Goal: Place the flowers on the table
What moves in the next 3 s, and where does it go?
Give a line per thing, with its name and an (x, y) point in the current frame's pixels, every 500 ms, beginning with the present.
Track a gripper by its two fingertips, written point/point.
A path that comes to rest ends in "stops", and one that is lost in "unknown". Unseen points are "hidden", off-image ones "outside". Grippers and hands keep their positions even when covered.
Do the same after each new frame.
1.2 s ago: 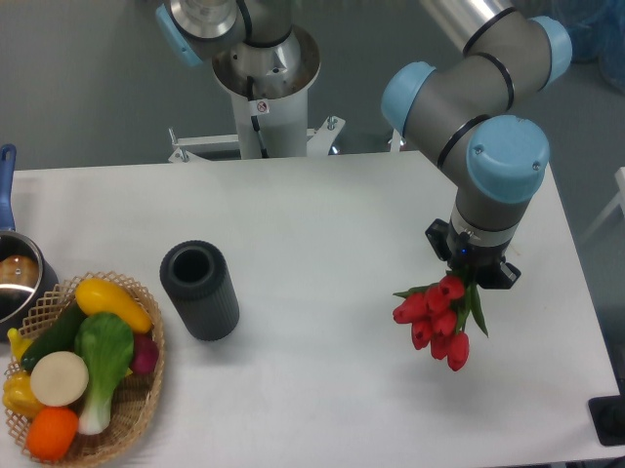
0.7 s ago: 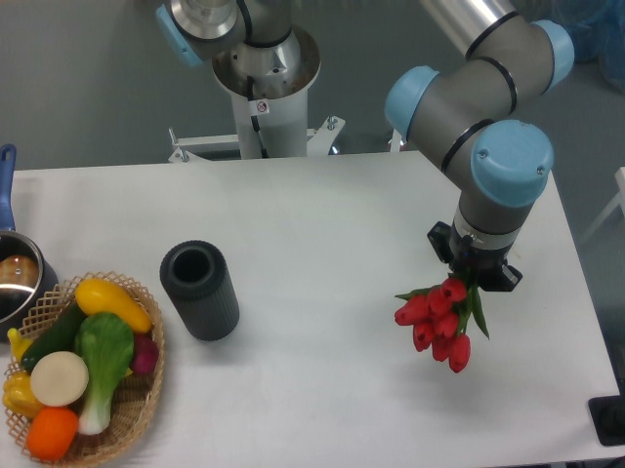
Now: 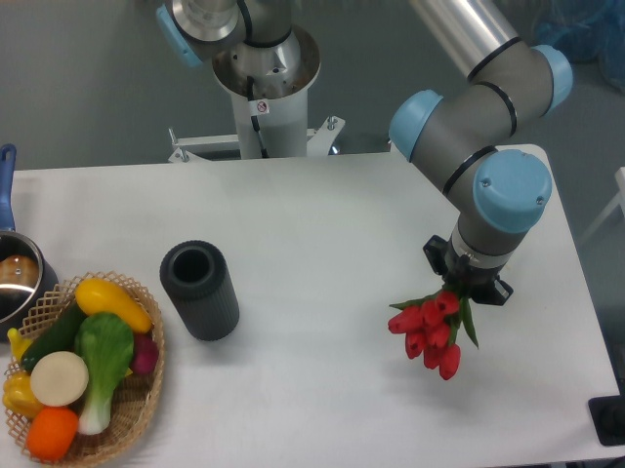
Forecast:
red tulip bouquet: (437, 320) (417, 331) (396, 342) (392, 342) (385, 338) stops
gripper: (455, 290)/(455, 290) (429, 299)/(429, 299) (412, 315)/(409, 313) (422, 321)/(394, 303) (433, 325)/(387, 296) (450, 318)/(402, 290) (469, 301)/(419, 273)

